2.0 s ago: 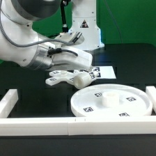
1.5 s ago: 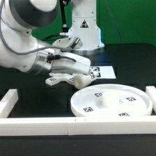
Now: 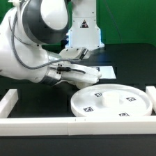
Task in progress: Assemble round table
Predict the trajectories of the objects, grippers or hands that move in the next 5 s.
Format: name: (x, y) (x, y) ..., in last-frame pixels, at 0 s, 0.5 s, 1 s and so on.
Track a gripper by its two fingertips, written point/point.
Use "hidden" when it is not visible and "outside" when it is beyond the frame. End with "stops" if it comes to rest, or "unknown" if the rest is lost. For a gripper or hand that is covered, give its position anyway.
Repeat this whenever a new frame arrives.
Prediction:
white cylindrical table leg: (87, 79) (89, 70) (91, 62) (93, 59) (101, 56) (110, 53) (108, 58) (111, 62) (113, 67) (111, 73) (111, 78)
gripper: (81, 79)/(90, 80) (82, 77)/(91, 78) (84, 61)/(94, 60) (88, 57)/(100, 56) (95, 54)/(109, 51) (100, 50)/(118, 48) (99, 55)/(117, 53) (105, 60)/(123, 58) (104, 63)/(122, 61) (103, 70)/(121, 69) (102, 76)/(119, 75)

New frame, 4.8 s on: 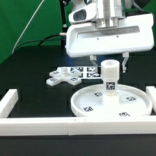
white cylindrical table leg: (110, 77) (111, 81) (113, 81) (114, 81) (111, 81) stops
gripper: (102, 74)/(119, 73) (103, 77)/(120, 76) (100, 76)/(127, 74) (98, 77)/(125, 74) (101, 76)/(120, 75) (104, 75)/(118, 77) (107, 75)/(114, 78) (102, 74)/(126, 76) (100, 76)/(127, 74) (101, 79)/(126, 73) (104, 80)/(119, 74)

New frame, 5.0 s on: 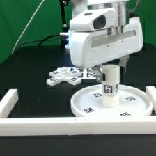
gripper: (104, 80)/(119, 74) (104, 79)/(119, 76) (101, 79)/(118, 78) (101, 77)/(115, 79) (107, 76)/(111, 79) (104, 76)/(122, 79) (100, 78)/(126, 77) (101, 79)/(127, 75) (105, 83)/(122, 76) (107, 81)/(120, 78) (103, 81)/(120, 80)

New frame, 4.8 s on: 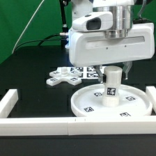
white cylindrical table leg: (112, 82) (110, 83) (109, 83) (110, 83) stops
gripper: (105, 81)/(121, 80) (102, 80)/(119, 81) (102, 79)/(114, 82) (101, 79)/(117, 82) (97, 80)/(124, 80) (98, 82)/(123, 79) (99, 84)/(120, 78) (101, 84)/(113, 77) (103, 83)/(112, 78) (102, 81)/(117, 79) (103, 81)/(120, 80)

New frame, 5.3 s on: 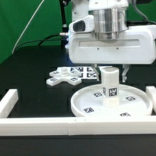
white cylindrical table leg: (110, 83) (111, 84) (111, 84) (111, 84) (111, 83) (111, 81) (111, 81) (110, 80) stops
white round tabletop: (112, 103) (112, 103) (112, 103) (112, 103) (112, 102) (111, 102) (110, 101) (110, 100) stops
gripper: (104, 80)/(120, 81) (99, 80)/(126, 79) (101, 80)/(124, 77) (106, 81)/(119, 76) (111, 83)/(120, 76) (111, 81)/(119, 77) (110, 80)/(122, 78) (114, 80)/(115, 80) (111, 69)/(111, 69) (103, 69)/(120, 64) (100, 75)/(120, 69)

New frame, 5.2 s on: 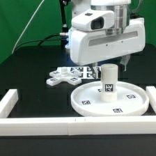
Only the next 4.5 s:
white cylindrical table leg: (109, 79) (110, 79) (111, 80) (111, 80) (111, 81) (110, 81) (109, 81) (110, 82) (111, 83) (111, 83)
white round tabletop: (110, 99) (110, 99) (111, 100) (111, 100) (111, 101) (111, 101) (111, 101) (111, 102) stops
gripper: (99, 77)/(120, 71) (103, 76)/(117, 73) (103, 77)/(119, 75) (103, 77)/(119, 75) (103, 77)/(119, 76) (103, 76)/(118, 77) (104, 75)/(116, 77) (111, 77)/(115, 82) (114, 77)/(113, 82) (118, 64)/(120, 70)

